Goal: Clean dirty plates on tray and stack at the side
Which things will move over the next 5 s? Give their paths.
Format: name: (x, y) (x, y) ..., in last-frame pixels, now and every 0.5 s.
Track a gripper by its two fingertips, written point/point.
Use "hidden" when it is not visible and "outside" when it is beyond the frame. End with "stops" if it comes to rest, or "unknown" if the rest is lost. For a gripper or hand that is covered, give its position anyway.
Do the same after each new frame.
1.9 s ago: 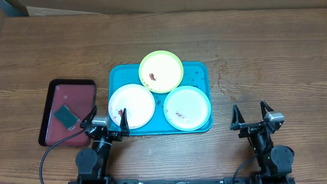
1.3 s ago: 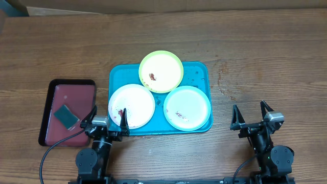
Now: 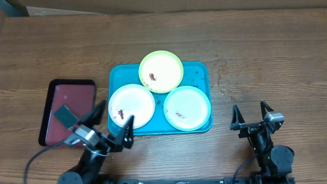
robot's left gripper: (103, 100)/(130, 113) (51, 97)/(81, 82) (38, 95)/(63, 76) (52, 115)/(68, 94) (67, 127)/(82, 107) (62, 131)/(78, 111) (74, 119)/(75, 119) (63, 121)/(79, 103) (65, 113)/(68, 111) (60, 124)/(77, 107) (65, 113)/(66, 113)

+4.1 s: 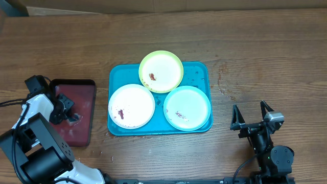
robot's left gripper: (66, 112)/(67, 112) (60, 124)/(76, 106) (66, 114)/(66, 113) (69, 126)/(79, 114) (71, 127)/(85, 109) (75, 122)/(82, 113) (57, 120)/(72, 102) (62, 112)/(65, 109) (72, 119)/(77, 112) (74, 124)/(87, 105) (77, 119)/(86, 105)

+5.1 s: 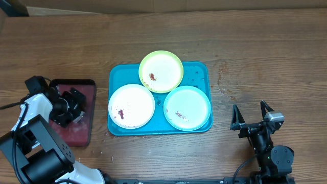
green and pink sponge: (75, 113) (75, 113) (67, 102) (57, 87) (57, 81) (60, 80) (56, 80) (52, 83) (51, 83) (65, 96) (67, 100)
robot's left gripper: (72, 118)/(85, 99) (65, 118)/(76, 104) (71, 113)/(72, 113) (55, 89)/(55, 89) (73, 101)/(73, 101) (62, 79)/(62, 79) (59, 77)/(59, 77) (54, 81)/(54, 81) (54, 81)/(54, 81) (65, 98)/(65, 98) (60, 85)/(60, 85)

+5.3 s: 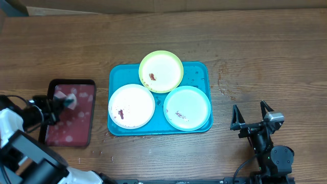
green and pink sponge: (66, 100) (65, 99) (61, 94) (76, 78) (134, 104) (131, 106) stops
robot's left gripper: (68, 99)/(68, 99) (51, 88)/(51, 88) (69, 102)/(69, 102) (82, 76)/(82, 76) (136, 100)/(136, 100) (123, 109)/(146, 102) (95, 80)/(121, 68) (85, 93)/(111, 79) stops
robot's right gripper: (235, 105)/(261, 102) (235, 105)/(261, 102) (235, 105)/(261, 102) (235, 105)/(261, 102) (235, 105)/(261, 102) (235, 105)/(261, 102) (233, 105)/(258, 100) (239, 116)/(260, 96) (216, 62)/(229, 55) (155, 86)/(166, 83) (149, 97)/(157, 95)

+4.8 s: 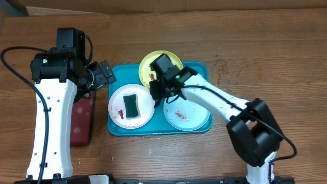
green and pink sponge: (131, 106) (131, 106) (132, 106) (133, 106) (133, 106) (133, 106) (132, 103) (131, 100) (130, 97) (119, 98) (107, 99)
robot's left gripper: (85, 93)/(111, 79) (85, 95)/(111, 81) (90, 95)/(116, 84) (116, 106)/(130, 100) (126, 107)/(140, 102) (127, 106)/(137, 103) (132, 105)/(132, 105) (112, 106)/(112, 106) (129, 92)/(129, 92) (131, 102)/(131, 102) (103, 105)/(103, 105)
robot's right gripper: (152, 93)/(160, 91) (150, 96)/(158, 94) (155, 98)/(156, 98) (155, 98)/(155, 98) (155, 98)/(155, 98) (155, 98)/(156, 98) (155, 98)/(156, 98) (155, 99)/(155, 99) (155, 99)/(156, 98) (156, 98)/(156, 98) (153, 100)/(153, 100)

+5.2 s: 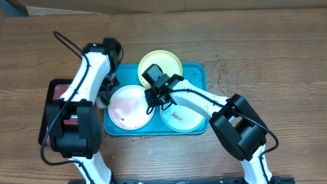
green and pink sponge: (103, 100) (130, 109) (123, 119) (100, 104) (72, 102) (67, 101) (68, 101) (68, 101) (68, 100) (74, 96) (78, 93)
white plate: (131, 107) (131, 107) (132, 108) (133, 102) (130, 77) (139, 71) (150, 71) (194, 61) (232, 70) (231, 70) (228, 69)
robot's left gripper: (99, 95)/(100, 95) (133, 107)/(133, 107) (114, 119)/(114, 119) (96, 89)/(97, 89) (60, 95)/(60, 95) (60, 96)/(60, 96) (61, 96)/(61, 96) (61, 96)/(61, 96) (61, 95)/(61, 95) (65, 90)/(66, 90) (72, 88)/(73, 87)
robot's right gripper: (155, 99)/(155, 99) (155, 99)/(155, 99) (155, 99)/(155, 99) (157, 96)/(157, 96) (153, 66)/(153, 66) (136, 68)/(136, 68) (159, 69)/(159, 69) (227, 62)/(227, 62) (260, 76)/(261, 77) (204, 64)/(216, 65) (176, 70)/(192, 68)

